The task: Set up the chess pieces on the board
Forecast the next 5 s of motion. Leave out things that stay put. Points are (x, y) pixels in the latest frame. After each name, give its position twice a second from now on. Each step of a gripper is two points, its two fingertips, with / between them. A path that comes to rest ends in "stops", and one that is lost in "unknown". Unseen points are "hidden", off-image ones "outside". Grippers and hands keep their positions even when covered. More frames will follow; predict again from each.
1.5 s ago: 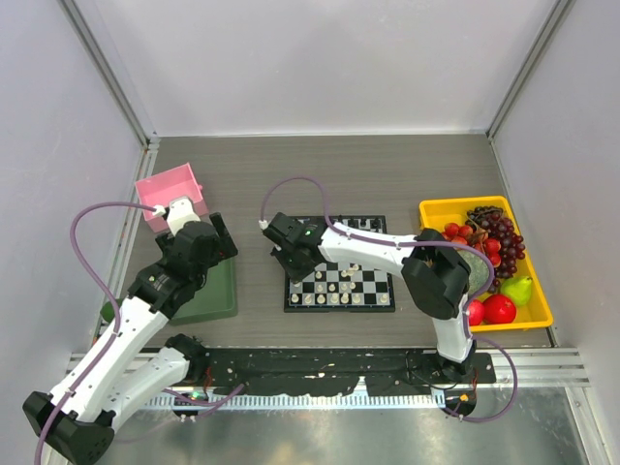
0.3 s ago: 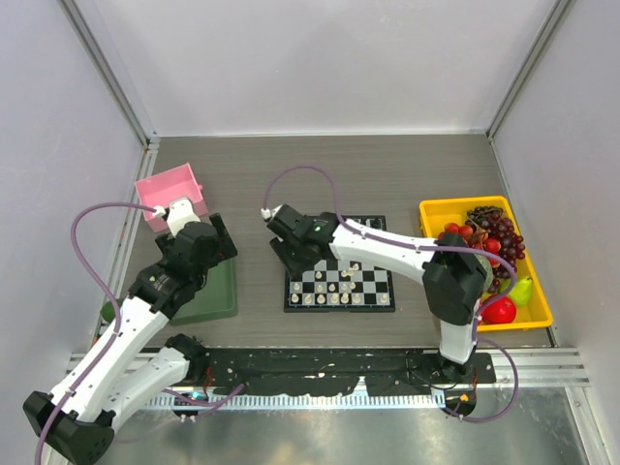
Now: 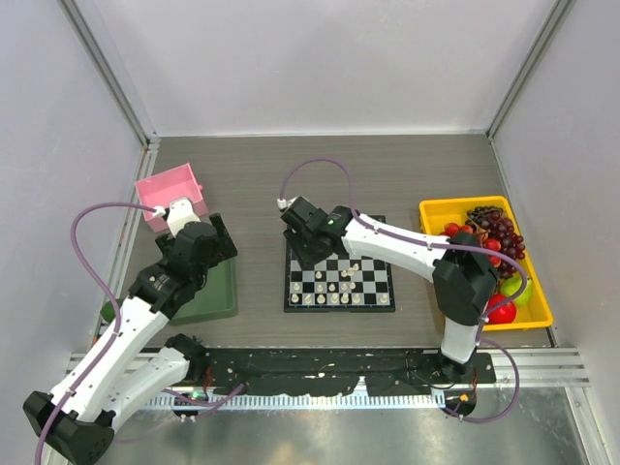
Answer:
white pawn: (319, 275) (319, 275) (319, 275) (317, 276) (312, 280) (309, 283) stops
robot's right gripper: (302, 264)/(313, 258) (311, 269)/(321, 264) (314, 274)/(321, 272) (317, 274)/(319, 273) (311, 279)/(313, 278) (308, 282)/(310, 281) (307, 284)/(310, 282) (308, 286)/(310, 284) (307, 288)/(312, 285) (306, 284)/(313, 279) (323, 262)/(333, 258)

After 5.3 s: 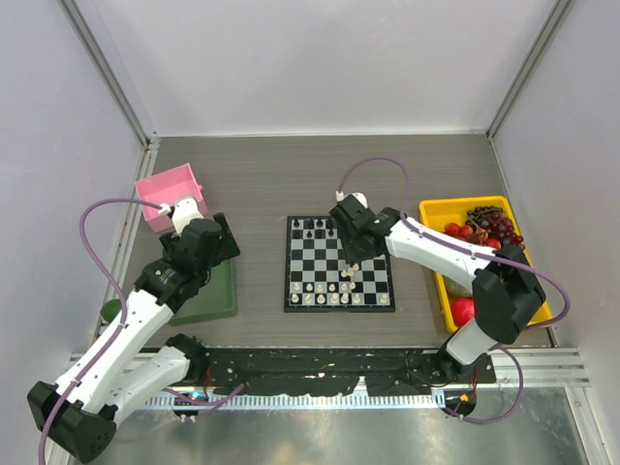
white pawn: (356, 266) (356, 266) (356, 266) (356, 266) (356, 266) (356, 266) (356, 266) (356, 266) (358, 267) (363, 276) (367, 285)
robot's right gripper: (350, 259)/(361, 256) (349, 260)/(359, 258) (350, 258)/(359, 257) (346, 264)/(355, 262) (347, 268)/(356, 266) (351, 261)/(361, 260) (353, 263)/(360, 262) (355, 263)/(358, 263) (357, 263)/(360, 262) (365, 277)/(368, 277) (366, 282)/(369, 281)

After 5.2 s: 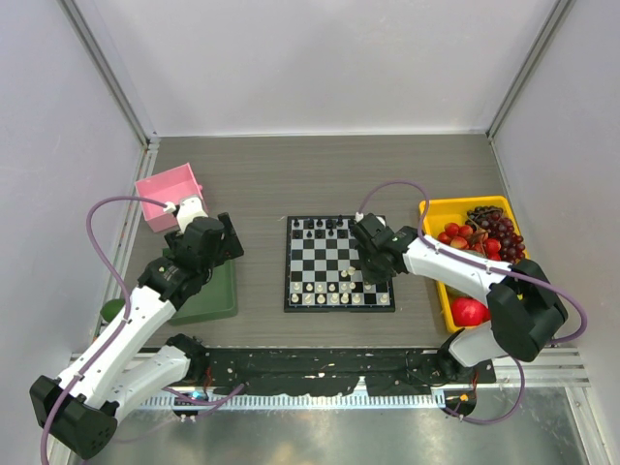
robot's right gripper: (367, 282)/(370, 282) (364, 284)/(374, 283) (356, 278)/(365, 277) (350, 281)/(358, 279) (349, 282)/(355, 281) (351, 282)/(354, 281) (353, 282)/(356, 281) (354, 283)/(357, 282) (354, 283)/(357, 283) (354, 284)/(359, 283) (348, 274)/(356, 272)

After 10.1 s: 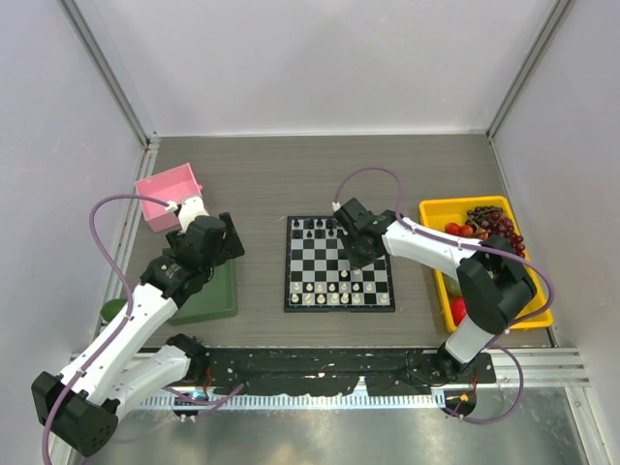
white knight: (356, 270) (359, 264) (369, 279) (372, 294) (370, 298) stops
robot's right gripper: (355, 267)/(358, 266) (358, 260)/(361, 259) (366, 276)/(368, 275) (371, 296)/(374, 296) stops

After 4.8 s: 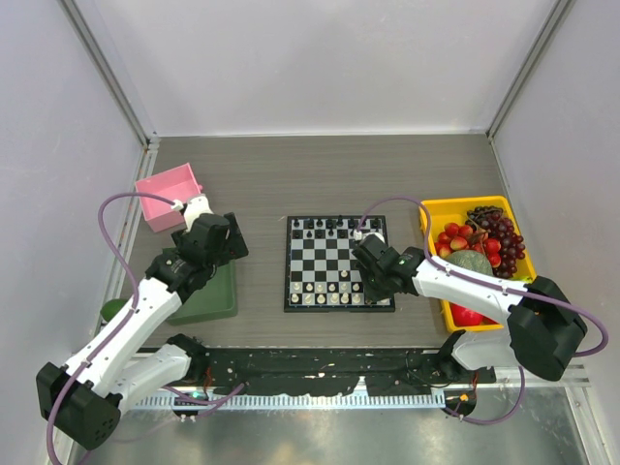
robot's right gripper: (368, 298)/(371, 297) (368, 297)/(371, 296) (368, 297)/(372, 296) (363, 288)/(372, 285) (352, 271)/(366, 267) (340, 273)/(353, 268) (339, 271)/(348, 268) (340, 272)/(346, 270) (340, 271)/(346, 269) (342, 271)/(345, 270) (344, 267)/(347, 266)

